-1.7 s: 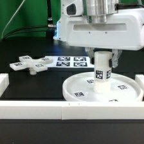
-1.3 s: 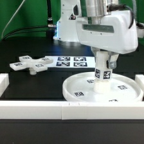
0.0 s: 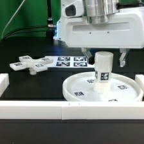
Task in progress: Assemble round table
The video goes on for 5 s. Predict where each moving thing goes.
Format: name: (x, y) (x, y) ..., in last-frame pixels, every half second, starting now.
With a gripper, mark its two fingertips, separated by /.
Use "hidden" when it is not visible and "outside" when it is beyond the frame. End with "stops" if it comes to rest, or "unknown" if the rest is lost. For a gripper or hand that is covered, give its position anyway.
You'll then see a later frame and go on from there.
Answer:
gripper: (94, 64)/(118, 66) (91, 66)/(119, 64) (95, 67)/(119, 62) (96, 68)/(113, 61) (102, 69)/(107, 62) (107, 69)/(102, 62) (105, 68)/(102, 63) (102, 68)/(105, 63) (99, 68)/(108, 64) (96, 67)/(112, 65) (95, 66)/(112, 66)

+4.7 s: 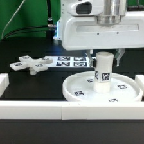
gripper: (96, 67)/(112, 66) (95, 66)/(112, 67) (99, 65)/(111, 68) (102, 65)/(107, 69) (105, 65)/(105, 69) (103, 64)/(108, 71) (97, 65)/(115, 69) (94, 67)/(118, 67) (91, 66)/(118, 63) (90, 67)/(115, 62) (96, 70)/(110, 62)

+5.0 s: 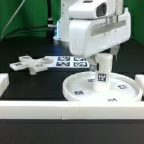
gripper: (96, 70)/(110, 62) (100, 70)/(106, 63) (100, 69)/(105, 64) (97, 68)/(109, 64) (95, 67)/(111, 65) (94, 66)/(111, 66) (96, 65)/(111, 67) (98, 65)/(109, 68) (102, 64)/(106, 69) (103, 63)/(110, 70) (101, 63)/(116, 68)

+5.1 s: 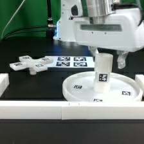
gripper: (100, 63)/(118, 67) (96, 52)/(117, 54) (90, 52)/(114, 53) (76, 48)/(101, 48) (59, 49)/(83, 47) (47, 48)/(71, 46) (39, 48)/(62, 47) (23, 49)/(45, 49) (21, 51)/(43, 52) (18, 59)/(40, 60) (20, 60)/(42, 61)

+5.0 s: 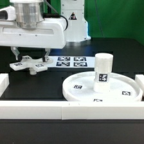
white cross-shaped table base: (32, 64) (32, 64) (32, 64) (34, 63) (37, 62) (67, 48) (95, 38) (96, 39) (104, 43) (106, 44) (102, 47)
gripper: (20, 60)/(42, 61) (21, 62)/(42, 63) (21, 63)/(42, 64) (24, 63)/(39, 64) (30, 60)/(45, 61) (59, 46)/(75, 46) (85, 35)/(103, 35) (84, 37)/(102, 37) (94, 40)/(113, 41) (97, 41)/(116, 42) (94, 43)/(113, 44)

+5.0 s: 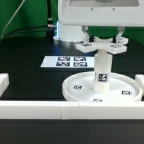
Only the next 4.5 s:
white cross-shaped table base: (102, 47) (102, 50) (103, 51) (103, 51) (104, 51) (106, 51) stops
gripper: (94, 43)/(113, 44) (94, 48)/(113, 49) (94, 48)/(113, 49) (94, 48)/(113, 49) (97, 47)/(113, 50) (101, 47)/(110, 51) (104, 47)/(107, 51) (108, 48)/(102, 51) (109, 48)/(101, 51) (114, 34)/(104, 36)

